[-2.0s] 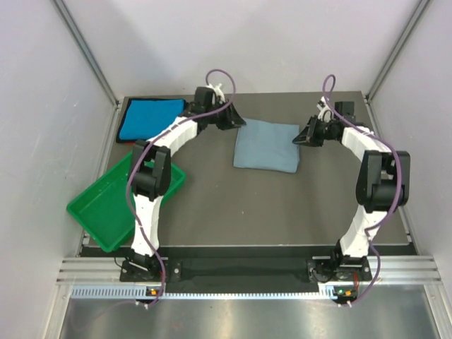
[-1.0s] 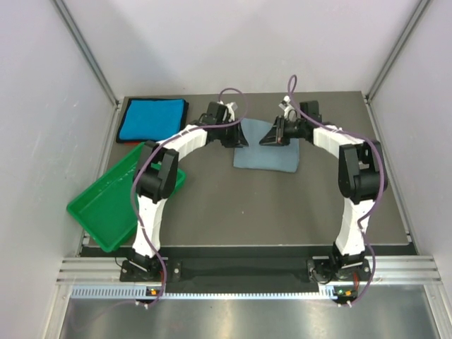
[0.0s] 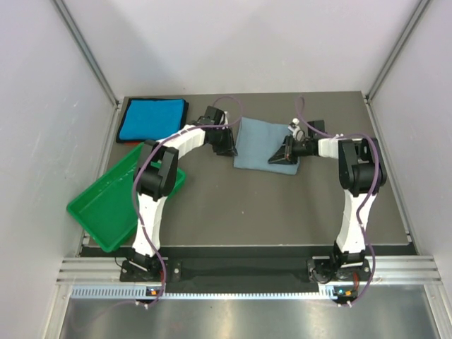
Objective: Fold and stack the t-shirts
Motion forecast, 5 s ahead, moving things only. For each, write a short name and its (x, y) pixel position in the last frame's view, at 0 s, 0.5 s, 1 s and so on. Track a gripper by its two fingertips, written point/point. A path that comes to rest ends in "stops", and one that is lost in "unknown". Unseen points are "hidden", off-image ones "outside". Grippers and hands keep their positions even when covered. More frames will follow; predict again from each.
folded grey-blue t-shirt: (267, 145) (267, 145) (267, 145) (267, 145) (267, 145) (267, 145) (267, 145) (278, 155) (274, 159) stops
robot's left gripper: (232, 156)/(237, 155) (239, 128)/(243, 127) (250, 130)/(254, 128) (244, 125)/(247, 124) (232, 129)/(240, 127) (238, 138)/(245, 136) (246, 140)/(247, 139) (255, 149)/(255, 149) (243, 158)/(245, 157) (238, 156)/(244, 154) (243, 151)/(243, 151)
robot's right gripper: (269, 161)/(269, 162) (285, 136)/(289, 139) (296, 139)/(303, 142) (297, 147)/(299, 148) (297, 141)/(306, 146) (297, 145)/(307, 151) (297, 145)/(307, 151) (297, 150)/(307, 156) stops

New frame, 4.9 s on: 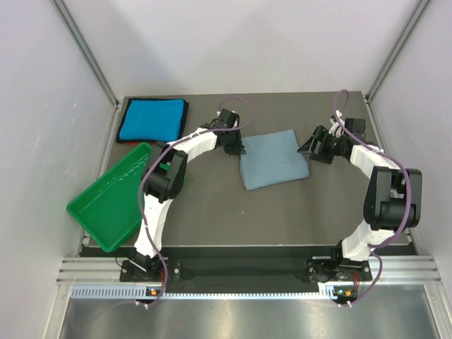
folded grey-blue t-shirt: (273, 160) (263, 156) (237, 149) (196, 129) (167, 117) (153, 111) (155, 115) (154, 119) stops
robot's left gripper: (244, 153)/(244, 153) (235, 145)/(235, 145) (218, 135)/(218, 135) (186, 107)/(186, 107) (149, 93)/(149, 93) (131, 86)/(131, 86) (134, 96)/(134, 96) (120, 97)/(131, 99) (128, 105)/(140, 105) (132, 126)/(143, 125) (155, 115)/(168, 113)
robot's right gripper: (298, 151)/(309, 157) (297, 151)/(308, 157) (295, 150)/(305, 156) (288, 147)/(298, 152) (287, 144)/(297, 150) (285, 146)/(294, 152) (284, 145)/(293, 151) (282, 147)/(291, 153) (280, 146)/(290, 152) (281, 145)/(290, 151) (289, 142)/(306, 147)

